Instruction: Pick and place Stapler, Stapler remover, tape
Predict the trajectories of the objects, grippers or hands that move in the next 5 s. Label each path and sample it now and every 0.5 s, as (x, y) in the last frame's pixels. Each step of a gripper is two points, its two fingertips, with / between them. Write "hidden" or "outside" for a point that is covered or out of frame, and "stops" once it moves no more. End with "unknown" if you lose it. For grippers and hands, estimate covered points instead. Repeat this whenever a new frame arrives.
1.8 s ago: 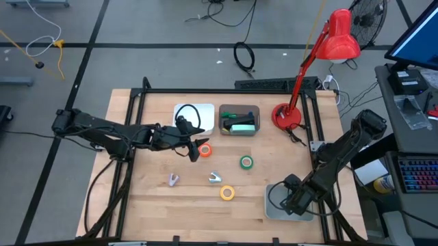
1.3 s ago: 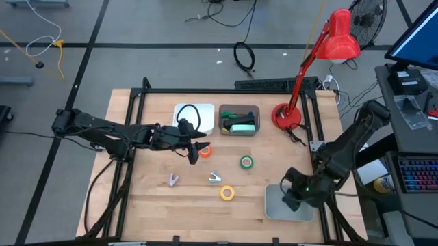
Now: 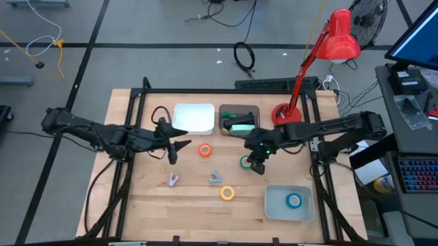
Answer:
green tape roll: (246, 162) (246, 162) (246, 162) (246, 162) (246, 162) (248, 162) (250, 162) (256, 166) (274, 188) (279, 198) (275, 198)
robot's left gripper: (189, 132)/(192, 140) (179, 135)/(181, 143) stops
robot's right gripper: (247, 161)/(248, 161) (252, 157)/(252, 156) (247, 154)/(247, 154) (248, 153)/(251, 149) (248, 160)/(253, 154) (250, 163)/(255, 157) (255, 164)/(256, 163) (257, 163)/(258, 162) (283, 185)/(283, 184) (285, 196)/(286, 195) (283, 199)/(285, 198)

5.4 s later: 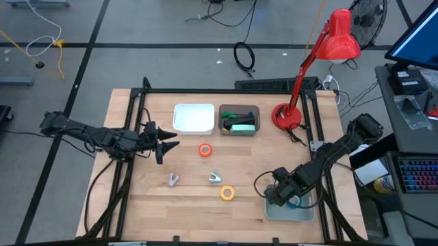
robot's right gripper: (280, 196)/(282, 196) (279, 196)/(281, 195) (276, 194)/(281, 193) (280, 198)/(282, 197) (268, 192)/(268, 192) (252, 178)/(252, 178) (242, 177)/(242, 177) (233, 182)/(233, 182) (228, 187)/(228, 186) (231, 187)/(231, 185) (229, 188)/(231, 181)

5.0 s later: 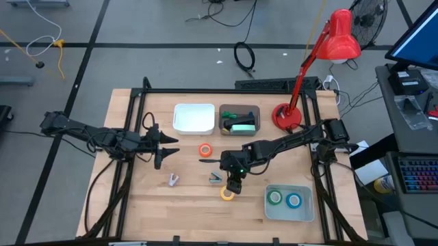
yellow tape roll: (227, 193) (228, 192) (228, 191) (232, 188) (241, 188) (265, 200) (289, 213) (290, 211) (292, 210) stops
robot's right gripper: (229, 188)/(231, 181) (229, 191)/(231, 184) (230, 187)/(232, 182) (232, 182)/(233, 181) (244, 184)/(245, 183) (289, 206)/(290, 205) (293, 210)/(294, 209) (298, 204)/(299, 204) (298, 206)/(305, 204) (297, 205)/(303, 203) (276, 182)/(277, 182)

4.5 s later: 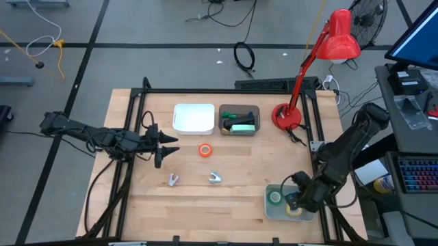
robot's left gripper: (178, 140)/(180, 148) (179, 140)/(180, 148) (182, 136)/(184, 143) (197, 134)/(201, 142) (211, 138)/(215, 146) (212, 150)/(217, 156) (207, 145)/(212, 153) (207, 147)/(212, 155) (206, 150)/(212, 157) (207, 151)/(212, 156) (210, 154)/(210, 155)
robot's right gripper: (297, 205)/(303, 203) (276, 182)/(277, 182) (270, 156)/(270, 156) (283, 144)/(283, 144) (287, 144)/(287, 144) stops

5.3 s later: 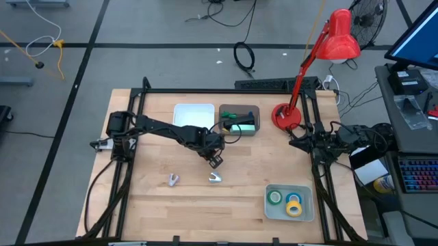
orange tape roll: hidden hidden hidden hidden hidden (229, 138) (237, 142) (252, 153) (260, 163) (260, 162) (262, 156)
robot's left gripper: (211, 155)/(211, 155) (213, 154)/(213, 155) (211, 152)/(215, 157) (208, 148)/(212, 153) (207, 153)/(211, 157) (216, 151)/(217, 152) (244, 140)/(244, 142) (256, 160)/(256, 162) (262, 170)/(262, 171) (263, 163)/(264, 164) (266, 159)/(266, 161)
robot's right gripper: (289, 143)/(289, 143) (289, 143)/(289, 143) (289, 143)/(289, 143) (289, 143)/(289, 143) (289, 143)/(289, 143) (289, 143)/(289, 143) (289, 143)/(289, 143) (288, 144)/(288, 144) (278, 156)/(276, 151) (268, 155)/(265, 144) (267, 152)/(263, 142)

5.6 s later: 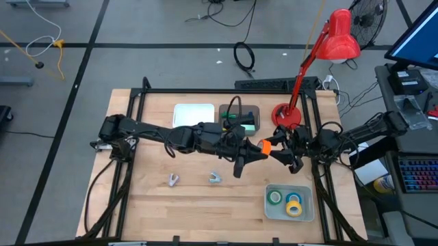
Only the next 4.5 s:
orange tape roll: (264, 148) (264, 145) (264, 144) (265, 144) (264, 145) (264, 146) (264, 146) (277, 178) (281, 196) (283, 208)
robot's left gripper: (267, 153)/(267, 155) (267, 150)/(267, 152) (267, 149)/(267, 151) (267, 149)/(268, 150) (267, 149)/(268, 151) (266, 147)/(267, 153) (256, 143)/(256, 151) (234, 143)/(237, 151) (233, 152)/(236, 159) (229, 158)/(232, 164)
robot's right gripper: (268, 151)/(263, 142) (266, 149)/(261, 140) (263, 147)/(259, 138) (263, 144)/(261, 140) (261, 144)/(261, 143) (260, 145)/(260, 143) (262, 142)/(262, 141) (274, 175)/(273, 174) (288, 196)/(288, 194) (285, 205)/(285, 204)

